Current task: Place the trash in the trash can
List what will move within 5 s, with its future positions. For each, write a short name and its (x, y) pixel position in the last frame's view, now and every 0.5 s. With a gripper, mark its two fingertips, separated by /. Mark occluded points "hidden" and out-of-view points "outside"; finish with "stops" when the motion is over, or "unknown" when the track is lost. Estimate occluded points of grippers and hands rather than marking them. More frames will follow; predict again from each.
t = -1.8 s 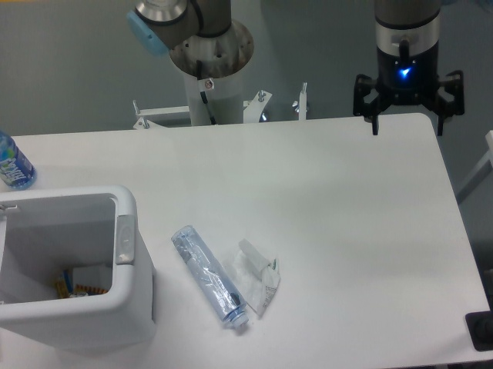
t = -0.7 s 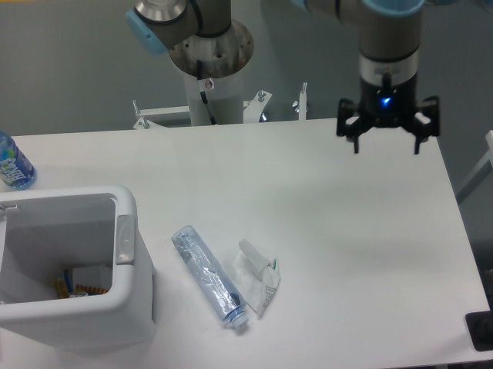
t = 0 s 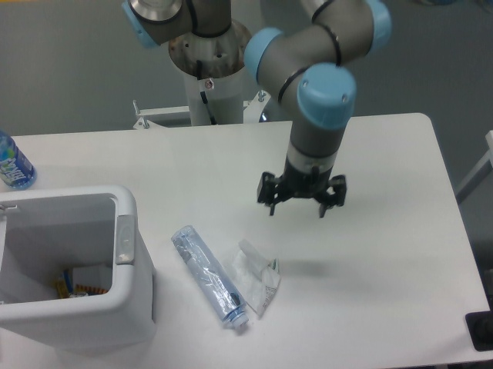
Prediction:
crumpled white plastic wrapper: (255, 277) (255, 277) (255, 277) (256, 276) (264, 276) (269, 277) (235, 270) (112, 244) (34, 235) (63, 263) (82, 282)
gripper: (320, 213)/(274, 211) (295, 243)/(253, 247) (286, 255)/(246, 263) (272, 262)/(255, 266) (270, 258)/(270, 258) (287, 265)/(287, 265) (263, 258)/(263, 258) (141, 232)/(140, 232) (46, 218)/(44, 218) (75, 220)/(5, 210) (171, 231)/(106, 232)

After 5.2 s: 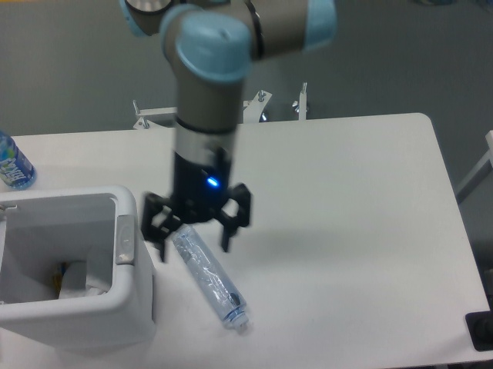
clear plastic bottle: (210, 277) (210, 277) (210, 277) (210, 277) (210, 277) (210, 276) (217, 274) (229, 273) (259, 275) (276, 255) (212, 238)
gripper: (223, 248)/(166, 257) (264, 283)/(219, 300) (276, 301)/(237, 321) (272, 310)/(234, 331) (266, 313)/(230, 333) (259, 316)/(235, 329) (253, 317)/(240, 325) (257, 318)/(246, 325) (318, 327)/(306, 334) (360, 288)/(345, 295) (296, 267)/(276, 272)

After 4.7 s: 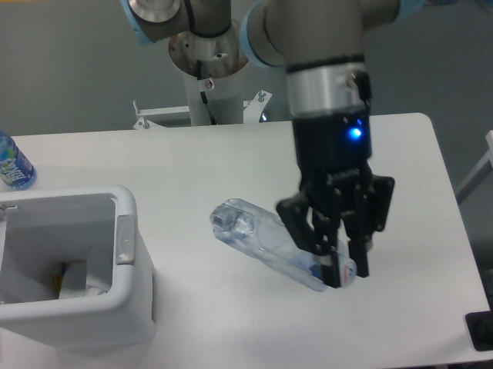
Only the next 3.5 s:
clear plastic bottle: (279, 244) (178, 235) (92, 234) (86, 244) (98, 253) (101, 254) stops
gripper: (359, 273)/(342, 280) (242, 262)/(220, 266) (110, 270)/(84, 271) (59, 305)/(35, 305) (63, 318)/(13, 315) (83, 304)/(0, 298) (270, 278)/(202, 299) (378, 214)/(315, 233)

